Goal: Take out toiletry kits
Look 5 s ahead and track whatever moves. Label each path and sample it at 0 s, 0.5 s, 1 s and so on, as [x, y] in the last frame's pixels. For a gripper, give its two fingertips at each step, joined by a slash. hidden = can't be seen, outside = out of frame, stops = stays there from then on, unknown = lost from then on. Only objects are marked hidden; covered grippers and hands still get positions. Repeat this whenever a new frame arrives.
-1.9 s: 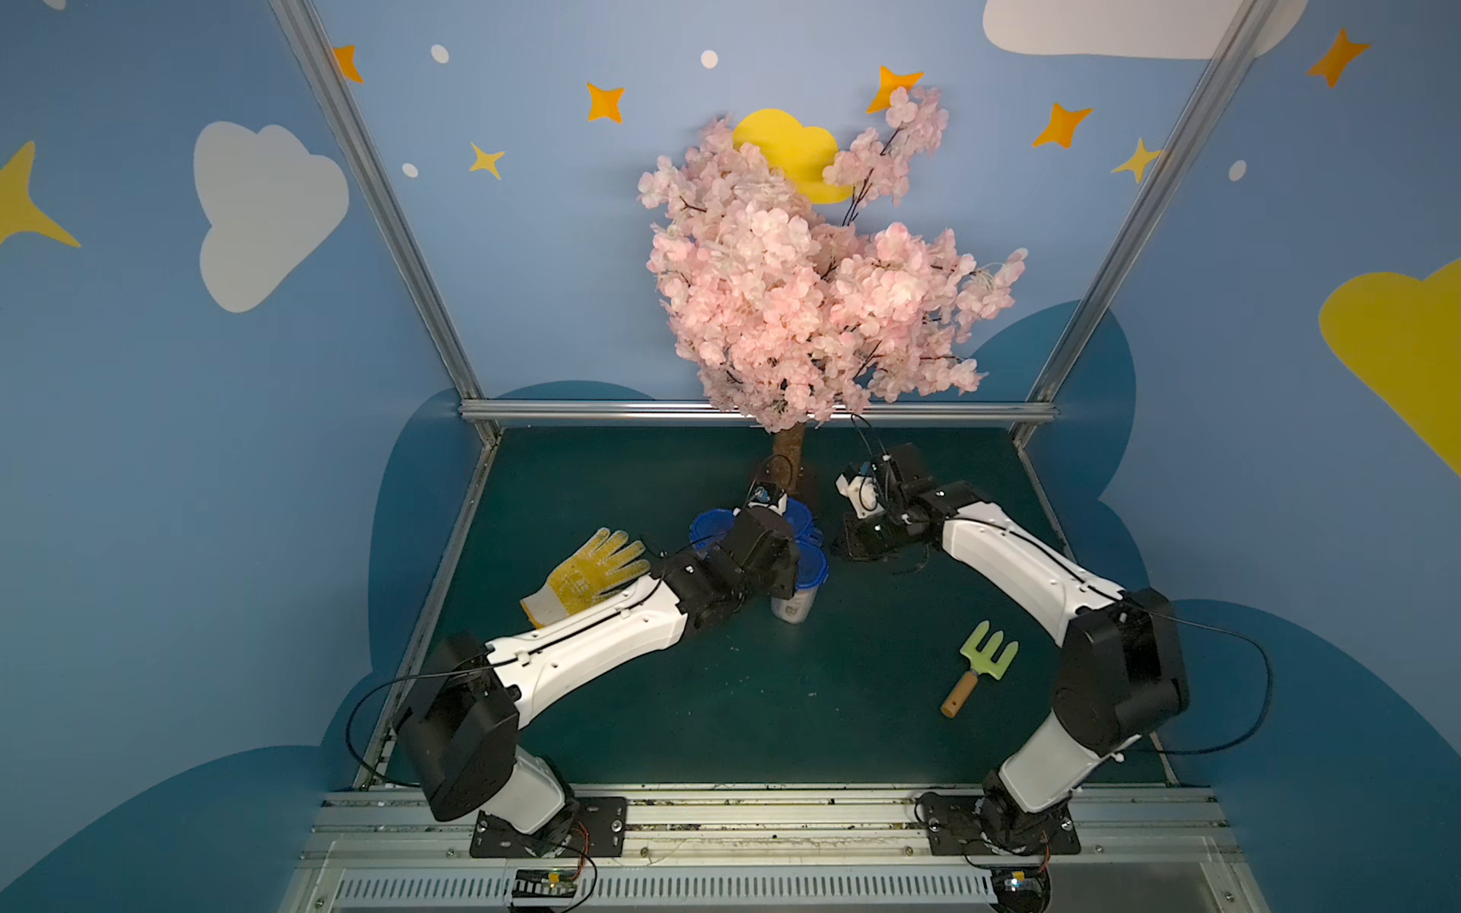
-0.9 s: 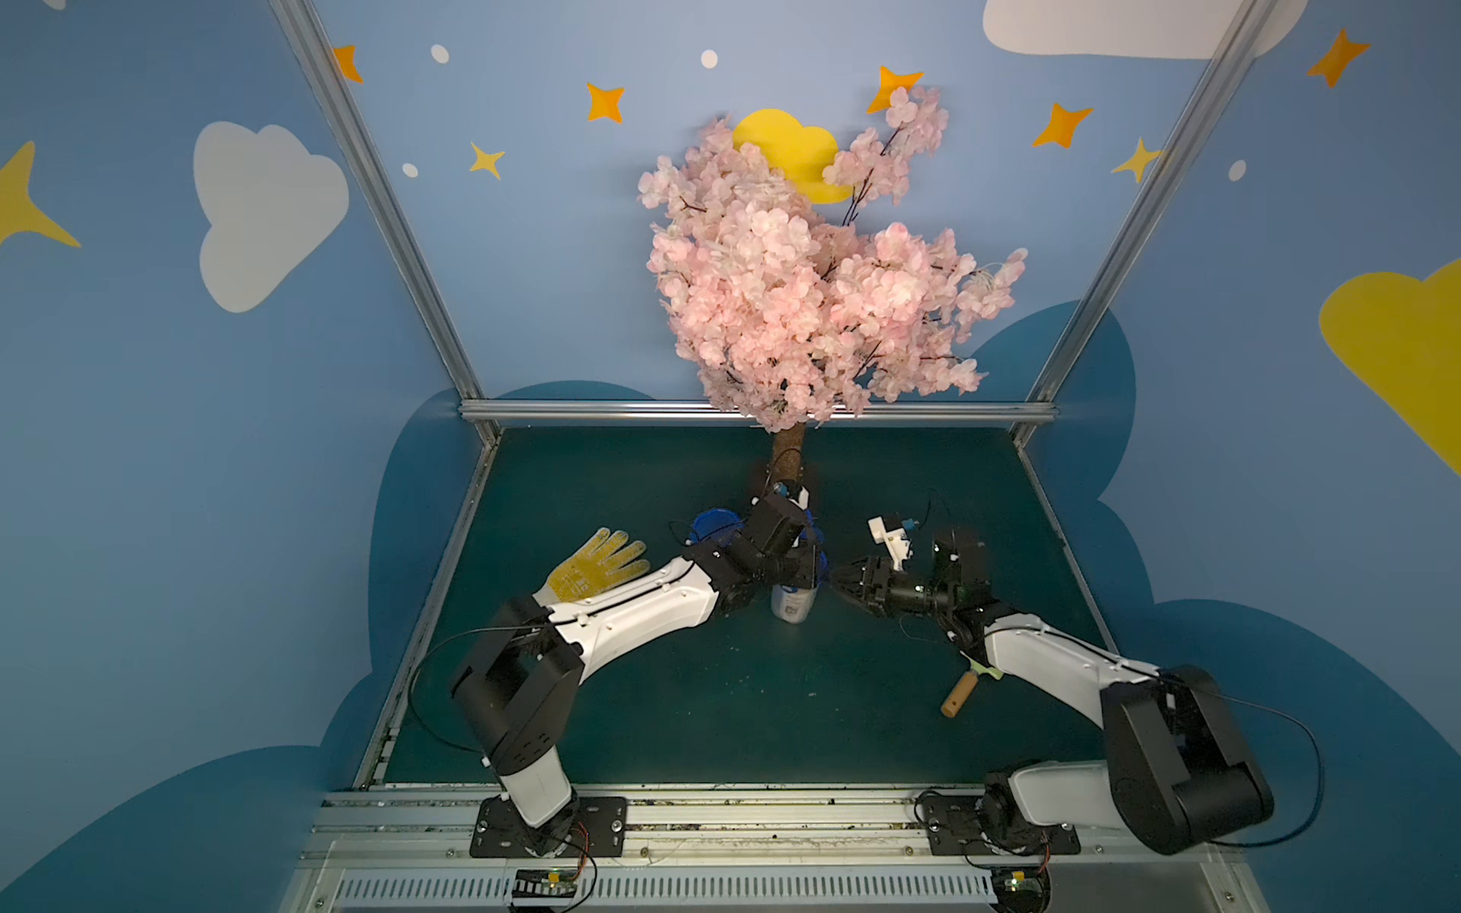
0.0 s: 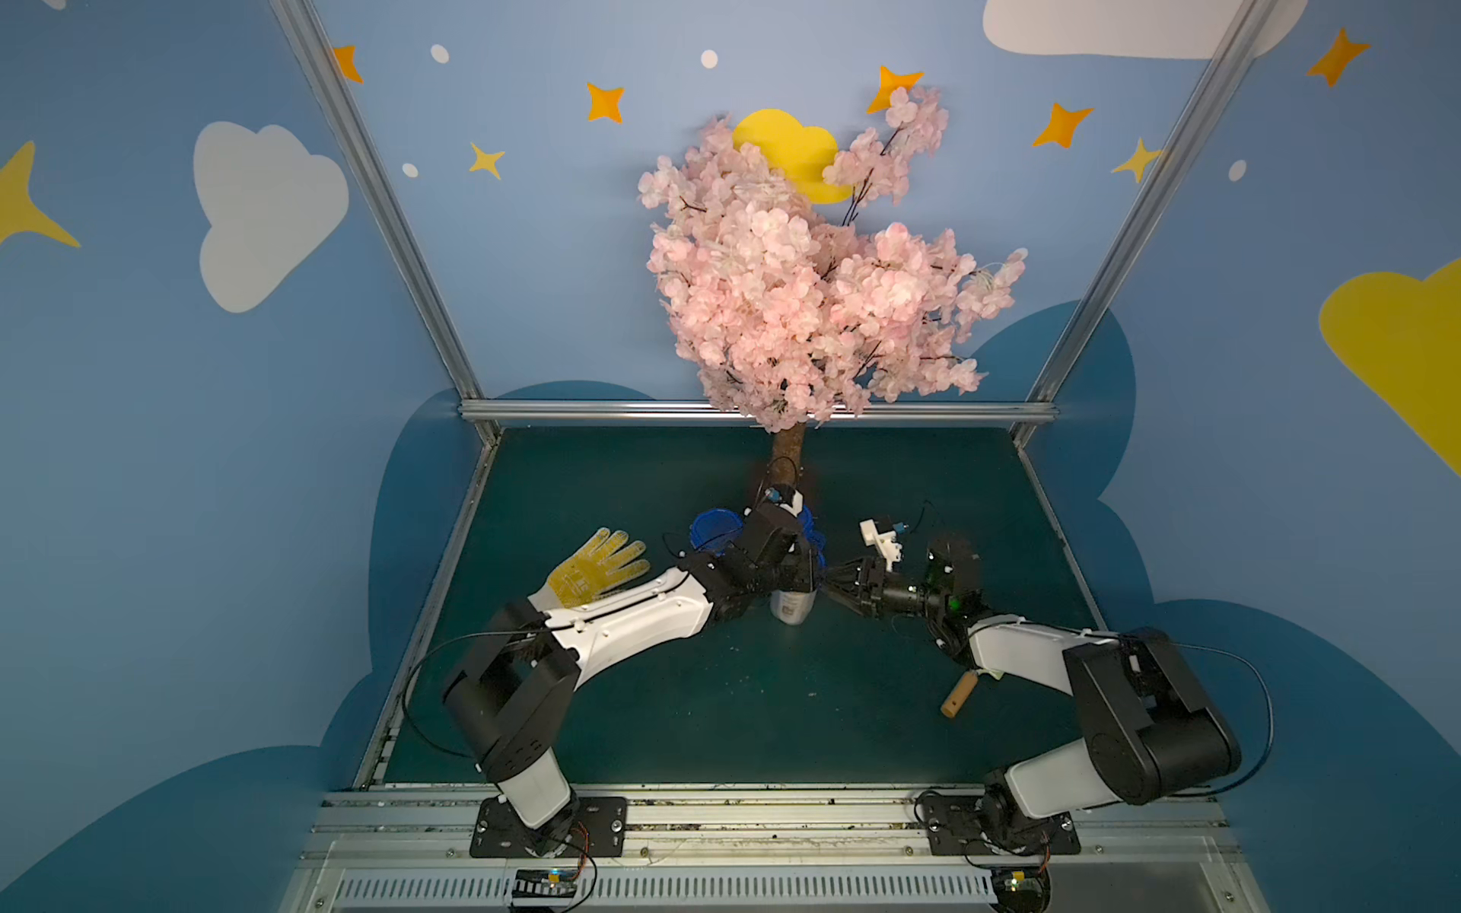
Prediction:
left gripper: [813, 582]/[781, 580] [815, 593]/[793, 573] [814, 596]/[793, 575] [813, 599]/[791, 578] [808, 598]/[786, 578] [786, 591]/[771, 572] [750, 592]/[744, 570] [750, 599]/[746, 576] [762, 600]/[755, 577] [791, 589]/[776, 572] [821, 576]/[797, 566]
right gripper: [813, 589]/[813, 573] [813, 593]/[813, 575] [818, 589]/[818, 574] [823, 585]/[823, 572] [822, 593]/[821, 581] [811, 622]/[805, 604] [813, 617]/[805, 592] [838, 591]/[830, 568] [849, 572]/[845, 553] [851, 581]/[847, 566] [852, 591]/[850, 579]

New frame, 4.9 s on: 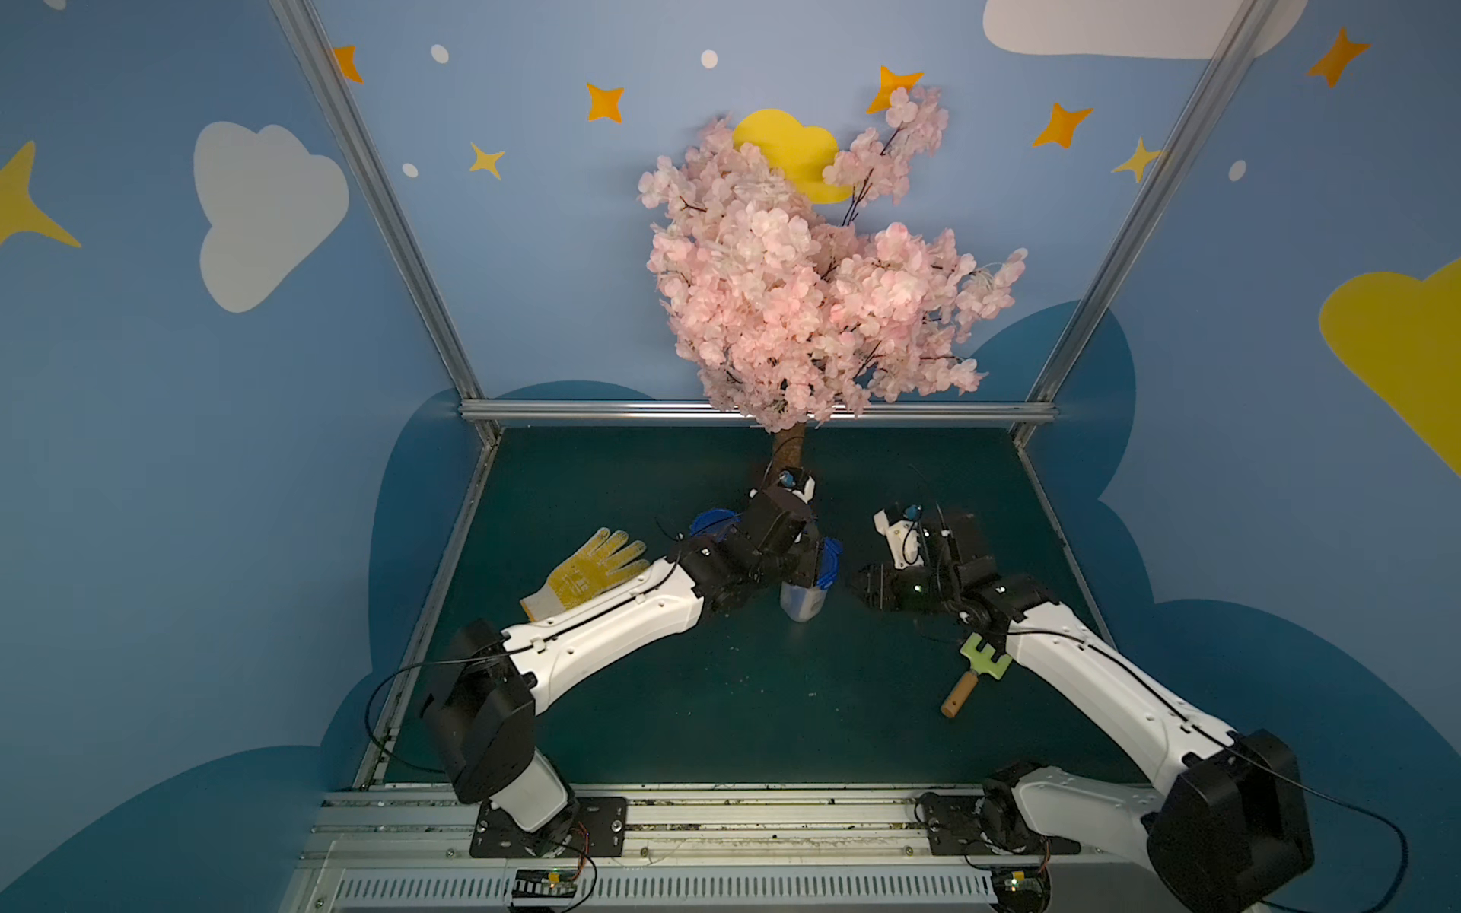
right gripper: [851, 589]/[849, 577] [850, 596]/[847, 582] [836, 596]/[835, 581] [823, 593]/[823, 577] [818, 591]/[818, 575] [818, 591]/[818, 575] [821, 593]/[821, 577] [823, 598]/[823, 582] [827, 605]/[827, 590] [832, 589]/[830, 575] [834, 595]/[832, 582]

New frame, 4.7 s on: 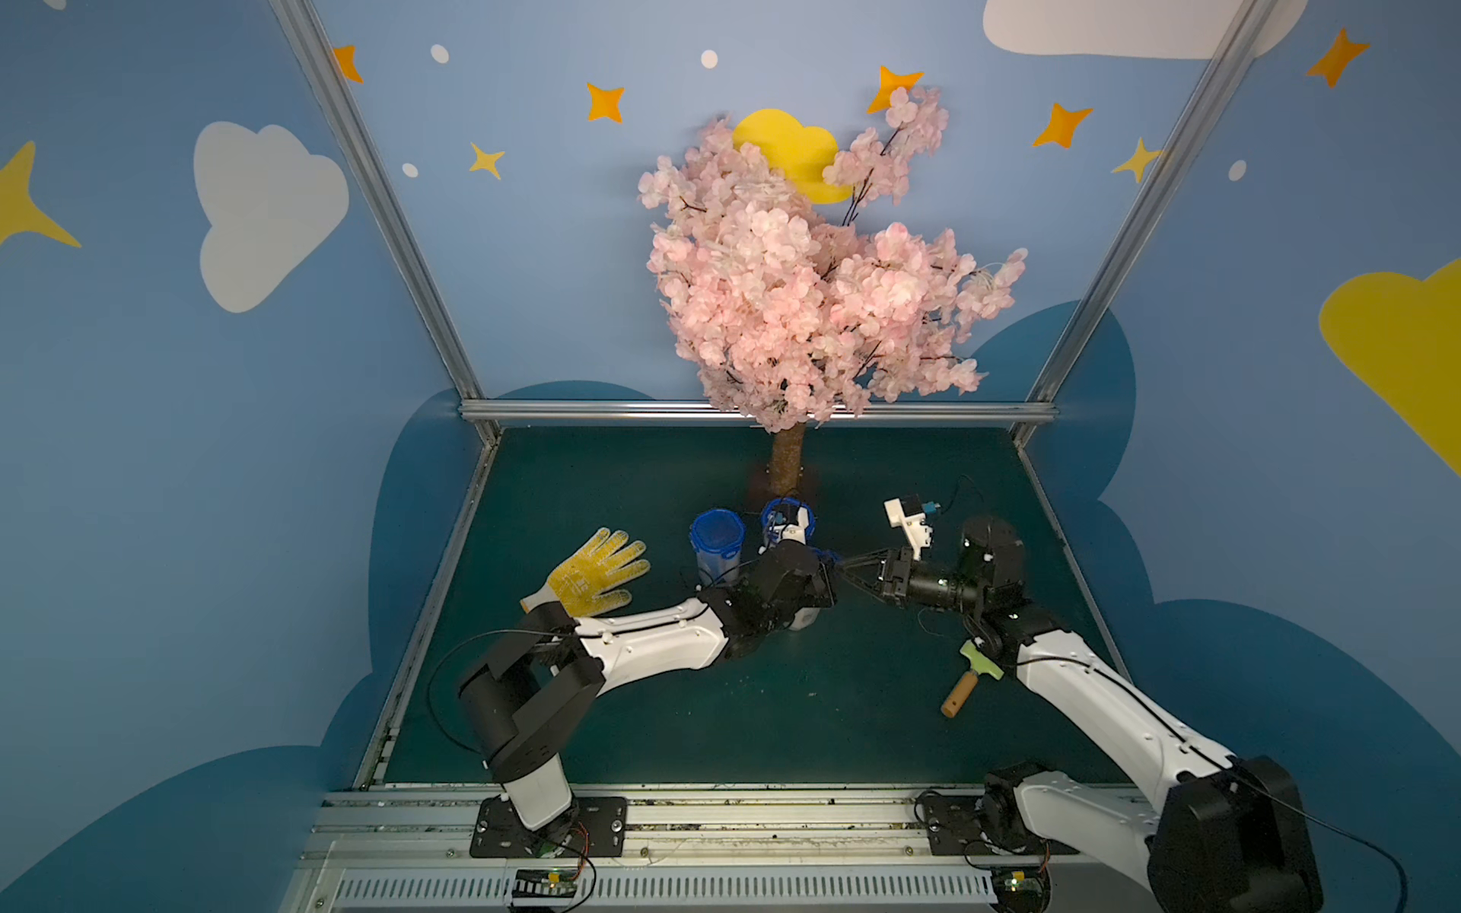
left gripper: [833, 596]/[815, 573] [832, 593]/[812, 576] [791, 576]/[775, 562] [744, 572]/[736, 555] [732, 582]/[727, 561] [756, 569]/[749, 551] [793, 555]/[778, 542] [806, 572]/[788, 562] [810, 580]/[792, 566] [810, 548]/[792, 543] [804, 563]/[786, 556]
right gripper: [833, 580]/[831, 566] [835, 603]/[832, 589] [813, 619]/[810, 606] [812, 612]/[807, 597] [839, 608]/[835, 591] [857, 629]/[854, 613] [861, 611]/[858, 596] [832, 545]/[830, 535] [838, 546]/[836, 534] [842, 568]/[840, 555] [832, 558]/[828, 544]

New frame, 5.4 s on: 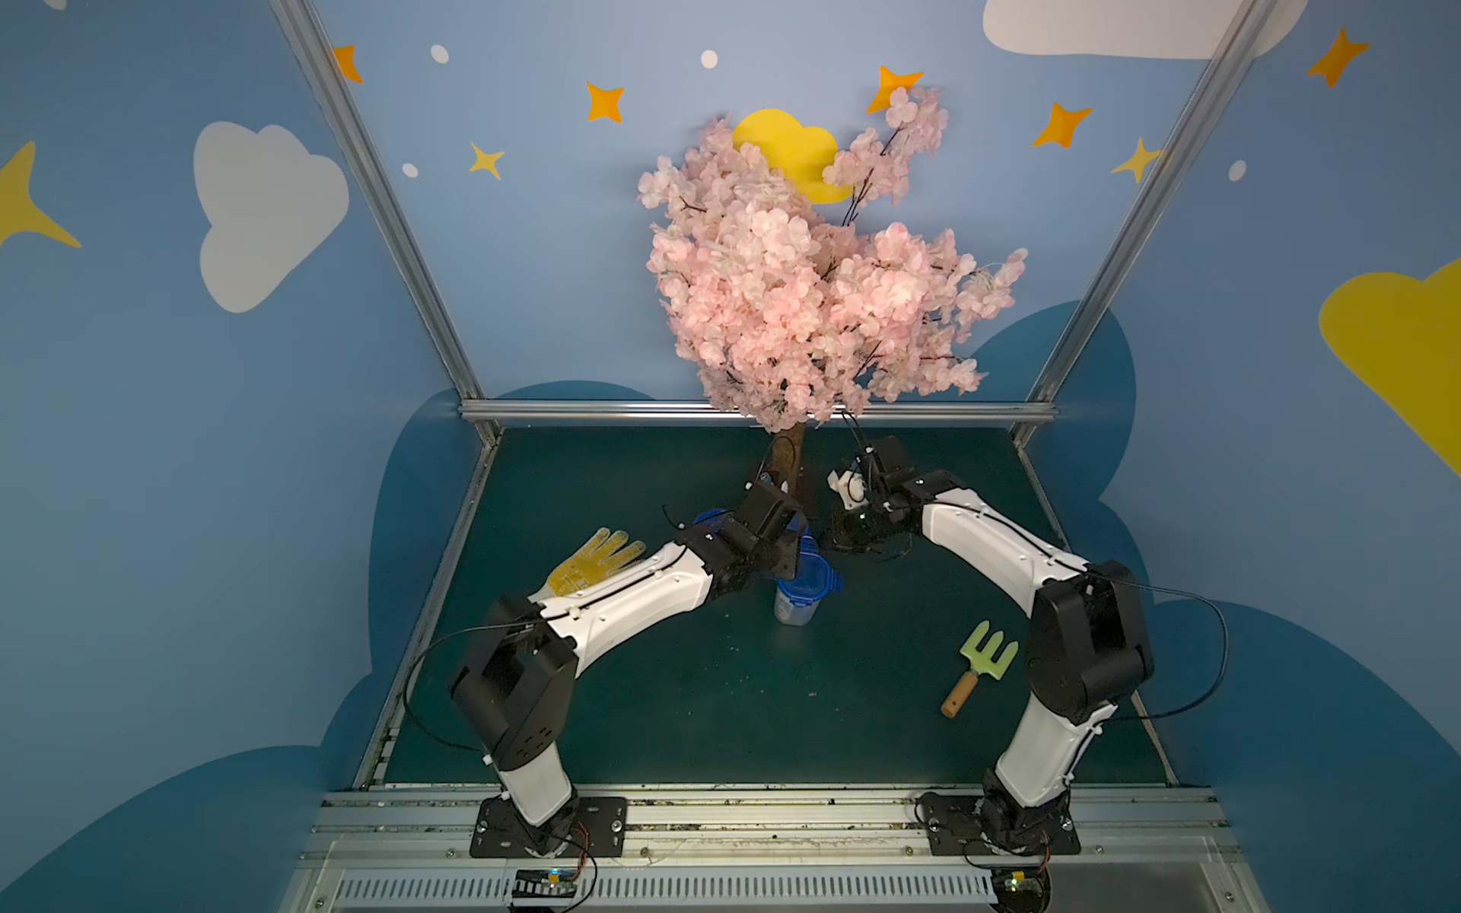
right gripper: [826, 548]/[822, 536] [849, 548]/[845, 536] [851, 596]/[847, 584] [834, 568]/[829, 556] [838, 561]/[835, 549] [842, 575]/[840, 563] [837, 595]/[836, 580] [822, 592]/[822, 576] stops

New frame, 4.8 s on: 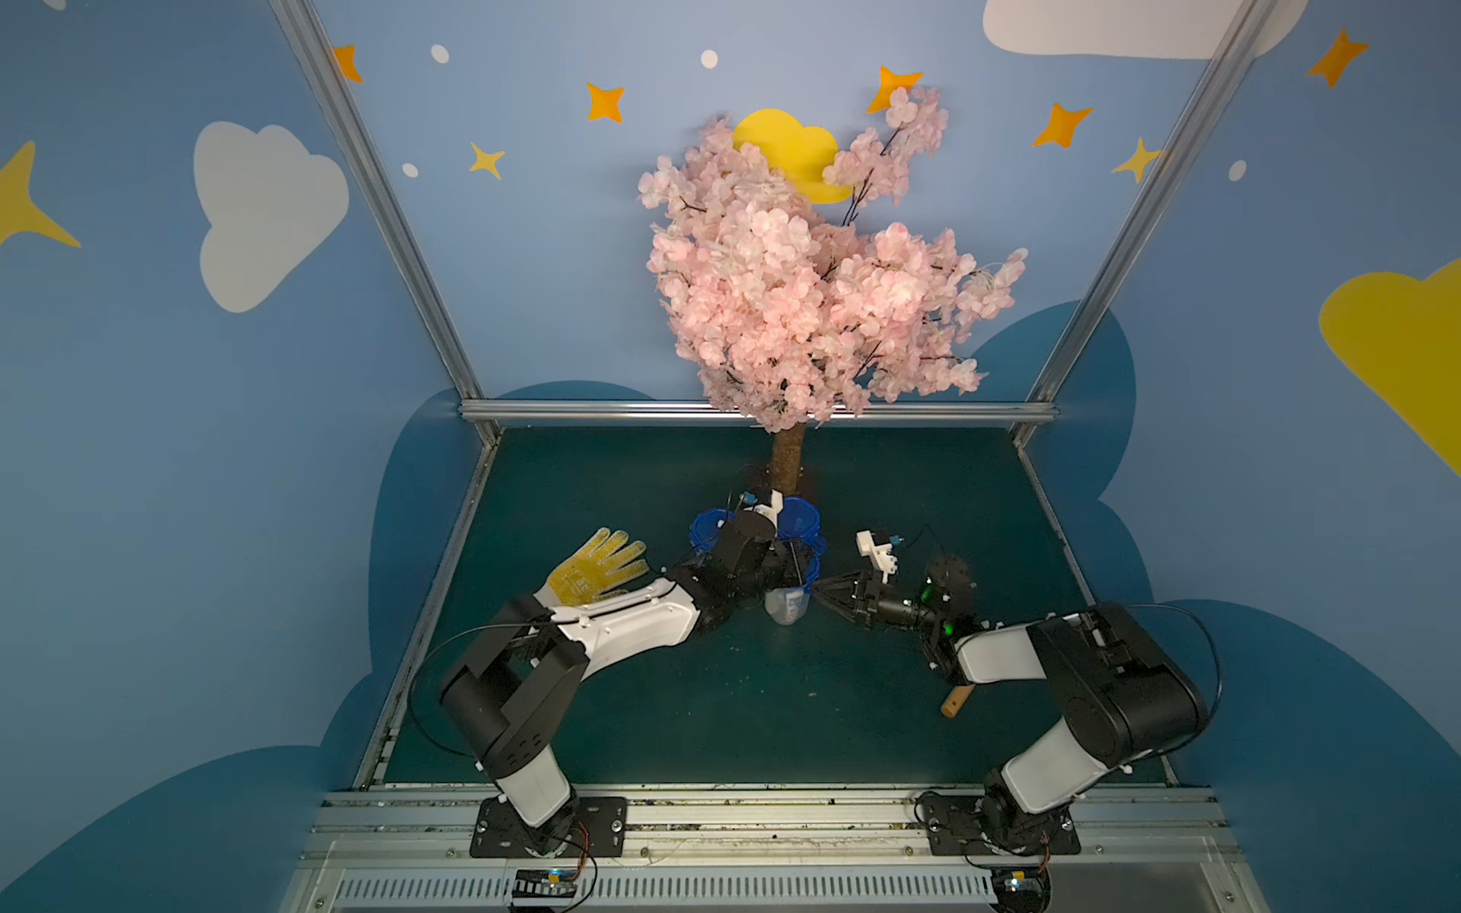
blue clip lid: [794, 566] [794, 566] [794, 566] [796, 566] [797, 566] [797, 568] [797, 568] [825, 555] [944, 591] [896, 602] [897, 597]
left gripper: [804, 580]/[799, 555] [804, 582]/[801, 555] [806, 582]/[801, 557] [810, 578]/[803, 553] [810, 577]/[804, 552] [799, 585]/[794, 558] [742, 585]/[741, 550] [688, 588]/[686, 552] [710, 584]/[710, 548] stops
right gripper: [813, 596]/[815, 582] [815, 596]/[817, 582] [822, 589]/[822, 575] [829, 553]/[828, 539] [818, 547]/[816, 535] [813, 546]/[813, 535] [815, 546]/[815, 534] [827, 533]/[826, 523] [931, 588]/[924, 575] [904, 597]/[892, 588] [907, 590]/[893, 584]

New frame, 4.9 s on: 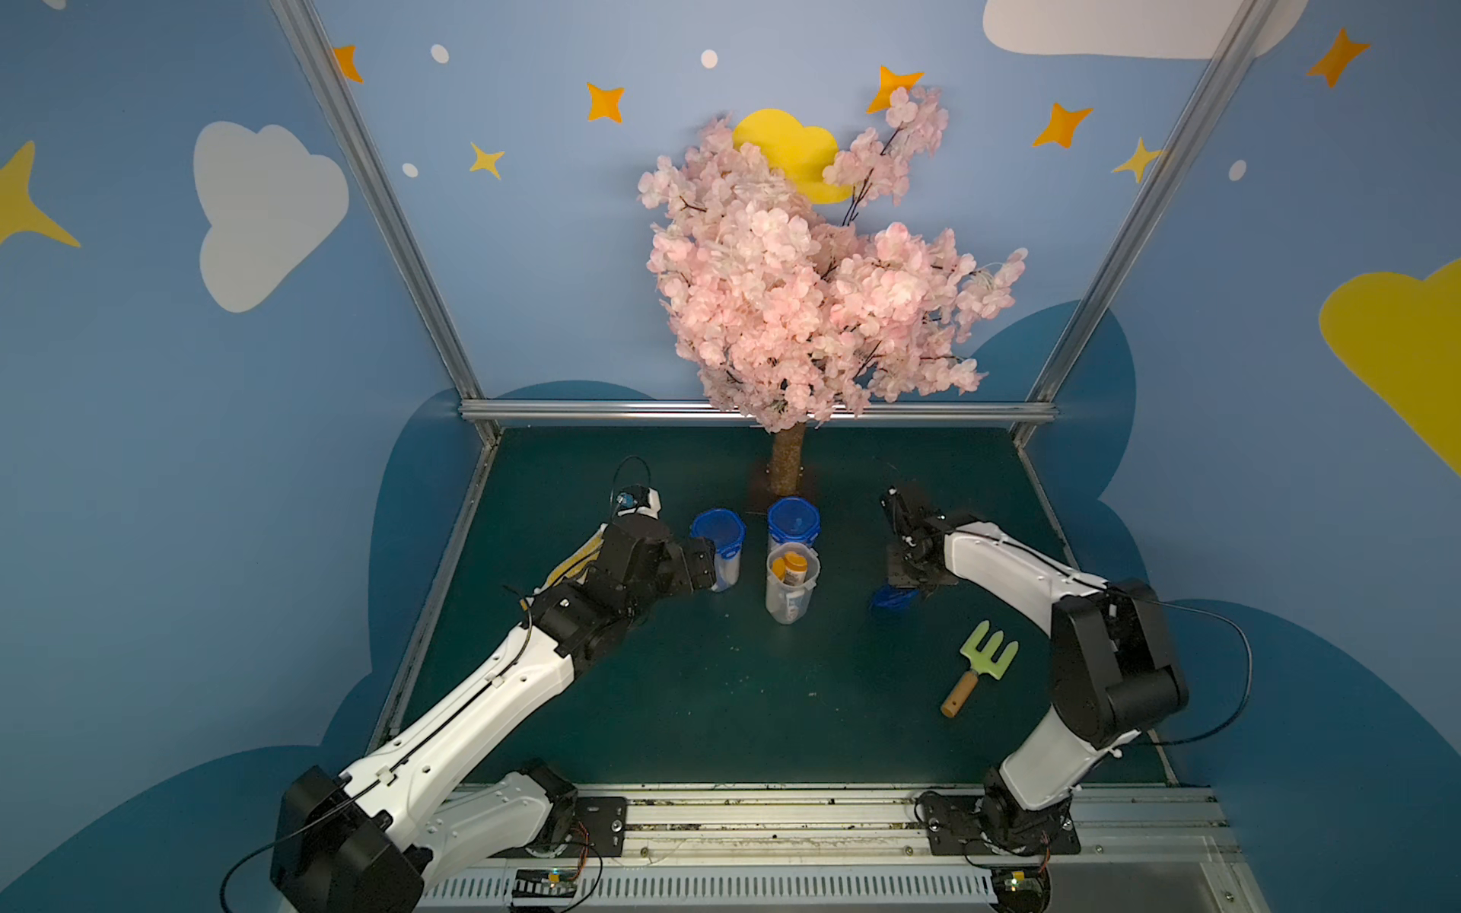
left gripper: [715, 584]/[712, 546] [708, 582]/[708, 543] [706, 582]/[706, 543] [707, 582]/[705, 545] [715, 587]/[714, 551] [726, 591]/[724, 558] [761, 591]/[759, 559] [770, 589]/[768, 561] [777, 583]/[775, 558] [769, 589]/[767, 562] [756, 573]/[749, 557]
right gripper: [904, 593]/[890, 587] [918, 577]/[902, 573] [882, 581]/[866, 575] [878, 585]/[868, 572] [859, 576]/[856, 554] [824, 578]/[820, 553] [810, 582]/[806, 555] [808, 582]/[804, 555] [812, 582]/[807, 556] [802, 595]/[793, 575] [842, 639]/[829, 609]

